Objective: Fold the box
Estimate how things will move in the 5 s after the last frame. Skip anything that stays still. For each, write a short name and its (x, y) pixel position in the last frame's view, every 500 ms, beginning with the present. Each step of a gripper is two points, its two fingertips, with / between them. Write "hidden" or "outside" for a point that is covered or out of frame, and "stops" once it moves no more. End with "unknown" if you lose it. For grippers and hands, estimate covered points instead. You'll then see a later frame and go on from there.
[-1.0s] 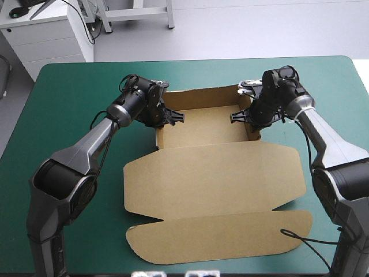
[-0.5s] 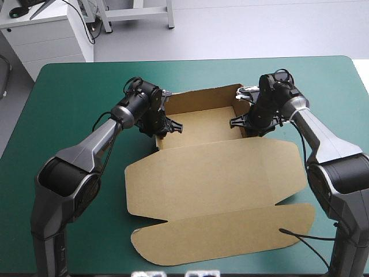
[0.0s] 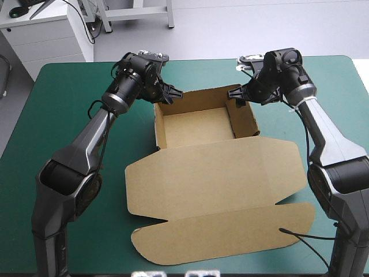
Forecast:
brown cardboard box: (215, 173) (215, 173) (215, 173) (215, 173) (215, 174) (238, 146) (263, 145) (287, 145) (291, 147) stops
left gripper: (154, 102)/(171, 104) (126, 82)/(145, 89) (109, 129)/(119, 157) (91, 190)/(96, 231) (89, 215)/(92, 262) stops
right gripper: (239, 107)/(262, 105) (245, 99)/(268, 97) (243, 121)/(265, 119) (243, 132)/(259, 131) (249, 132)/(254, 131) (276, 103)/(281, 103) (306, 110)/(311, 110) (336, 118)/(341, 119) (341, 120)/(346, 121) (322, 108)/(329, 112) (300, 92)/(309, 101)

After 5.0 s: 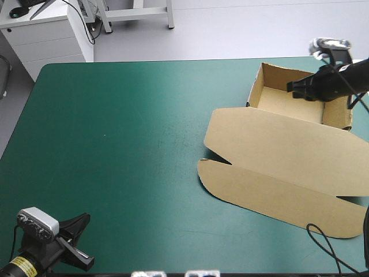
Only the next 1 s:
left gripper: (89, 215)/(93, 262) (89, 214)/(93, 261) (74, 209)/(89, 247)
right gripper: (300, 92)/(308, 101) (276, 134)/(269, 155) (302, 186)/(290, 231)

